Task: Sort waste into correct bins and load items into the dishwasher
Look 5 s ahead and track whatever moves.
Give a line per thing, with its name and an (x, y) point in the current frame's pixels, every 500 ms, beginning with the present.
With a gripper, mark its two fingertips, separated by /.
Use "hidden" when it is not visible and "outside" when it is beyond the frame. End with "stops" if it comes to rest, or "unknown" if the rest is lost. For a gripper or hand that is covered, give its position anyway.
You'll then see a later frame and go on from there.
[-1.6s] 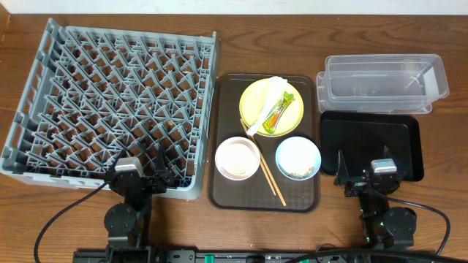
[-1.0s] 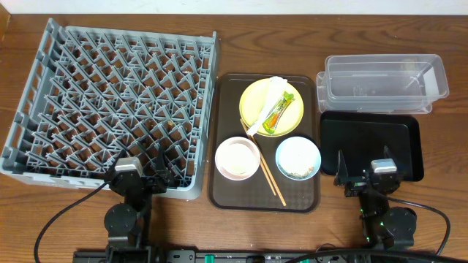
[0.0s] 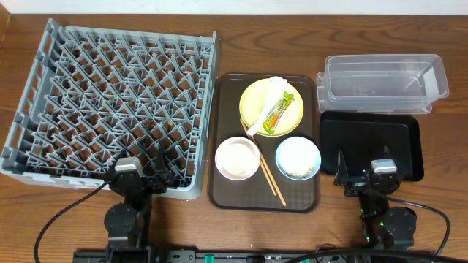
white paper napkin: (269, 104) (269, 104) (269, 104) (269, 104) (269, 104) (269, 104) (269, 104) (275, 103) (325, 62) (353, 82) (361, 85)
robot's right gripper: (341, 151)/(382, 148) (341, 150)/(381, 148) (348, 140)/(390, 139) (342, 110)/(384, 109) (314, 100)/(351, 96) (269, 79)/(298, 75) (258, 106)/(274, 107) (270, 105)/(270, 105) (340, 61)/(340, 61) (347, 50)/(359, 58) (274, 96)/(290, 96)

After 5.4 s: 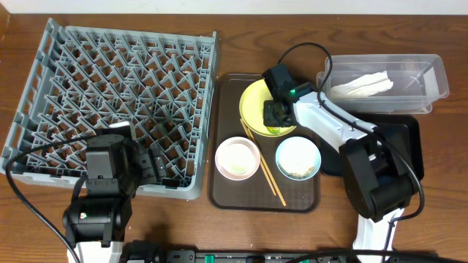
green and orange wrapper: (279, 113) (322, 80) (354, 99) stops
light blue bowl: (298, 158) (298, 158) (298, 158) (298, 158) (298, 158) (304, 150) (314, 138) (325, 126) (333, 134) (356, 128) (376, 128)
rice and food scraps: (298, 160) (298, 160) (298, 160) (298, 160) hidden hidden hidden (325, 129) (339, 142) (364, 151) (371, 154)
robot's right gripper: (276, 118)/(277, 118) (324, 76)/(324, 76) (360, 58)/(373, 67) (294, 131)/(310, 130) (274, 170)/(286, 165) (276, 171)/(282, 168) (280, 166)/(280, 166) (303, 121)/(303, 121) (326, 126)/(326, 126) (359, 119)/(359, 119) (399, 119)/(399, 119)

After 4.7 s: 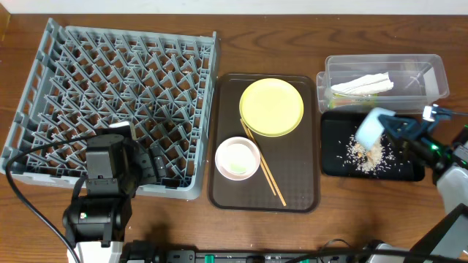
light blue bowl: (374, 127) (377, 129) (378, 131) (368, 131) (359, 131) (324, 108) (290, 82) (277, 94) (271, 107) hidden (271, 107)
rice and food scraps: (369, 153) (374, 154) (378, 156) stops
white cup: (237, 157) (237, 157) (237, 157) (237, 157) (237, 157) (237, 157) (237, 157) (237, 157) (237, 157) (238, 157) (243, 142)
robot's right gripper: (380, 117)/(380, 117) (398, 119)/(398, 119) (394, 118)/(394, 118) (414, 113)/(414, 113) (372, 120)/(372, 120) (322, 98)/(322, 98) (274, 86)/(274, 86) (255, 114)/(255, 114) (249, 117)/(260, 111) (245, 150)/(255, 144) (250, 149)/(250, 149)

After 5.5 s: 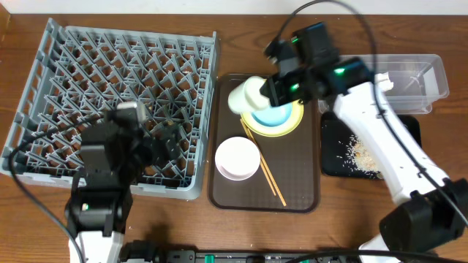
white cup: (249, 96) (233, 91) (224, 102) (224, 103) (225, 104) (225, 104) (219, 101) (193, 106) (166, 123) (152, 136) (142, 145)
robot's left gripper: (148, 125)/(181, 123) (203, 92)/(218, 109) (220, 96)/(227, 121) (222, 98)/(227, 120) (222, 97)/(227, 120) (222, 98)/(227, 117) (214, 93)/(221, 112) (181, 101)/(198, 105) (127, 130)/(152, 123) (121, 148)/(146, 141) (121, 150)/(152, 142)
robot's right gripper: (263, 89)/(263, 89) (245, 87)/(245, 87) (233, 98)/(233, 98) (233, 99)/(233, 99) (233, 100)/(233, 100) (232, 101)/(232, 101) (237, 100)/(239, 99) (284, 78)/(290, 79) (323, 102)/(332, 103) (330, 101)/(339, 101) (328, 102)/(341, 103)

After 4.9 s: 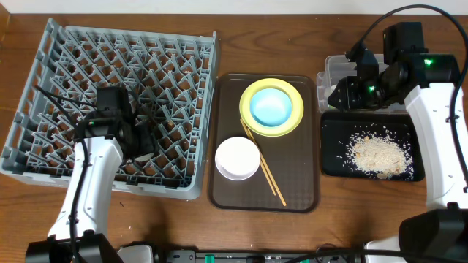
pale pink bowl: (237, 159) (237, 159) (237, 159) (237, 159) (238, 157) (233, 139) (193, 95) (168, 97) (144, 98) (142, 106) (140, 113)
robot's left gripper: (123, 151)/(150, 144) (125, 128)/(161, 120) (215, 129)/(246, 141) (248, 155)/(270, 170) (258, 168)/(264, 172) (261, 156)/(262, 156) (199, 95)/(201, 95) (168, 83)/(168, 83) (141, 92)/(145, 87) (114, 109)/(124, 94) (130, 98)/(156, 90)
robot's right gripper: (329, 101)/(340, 102) (329, 103)/(343, 103) (348, 100)/(375, 106) stops

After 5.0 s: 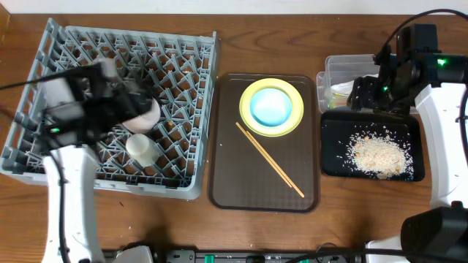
light blue bowl: (271, 107) (271, 107) (271, 107) hidden hidden (200, 59) (189, 61) (177, 73) (170, 81) stops
robot's left gripper: (130, 98)/(156, 90) (206, 75)/(238, 82) (268, 104)/(291, 122) (271, 119)/(279, 125) (273, 114)/(274, 115) (233, 68)/(234, 69) (195, 54)/(195, 54) (168, 63)/(171, 58) (138, 68)/(143, 54) (139, 82)/(161, 69) (203, 123)/(234, 120)
robot's right gripper: (349, 102)/(376, 108) (352, 105)/(381, 112) (378, 105)/(413, 120) (377, 105)/(414, 121) stops

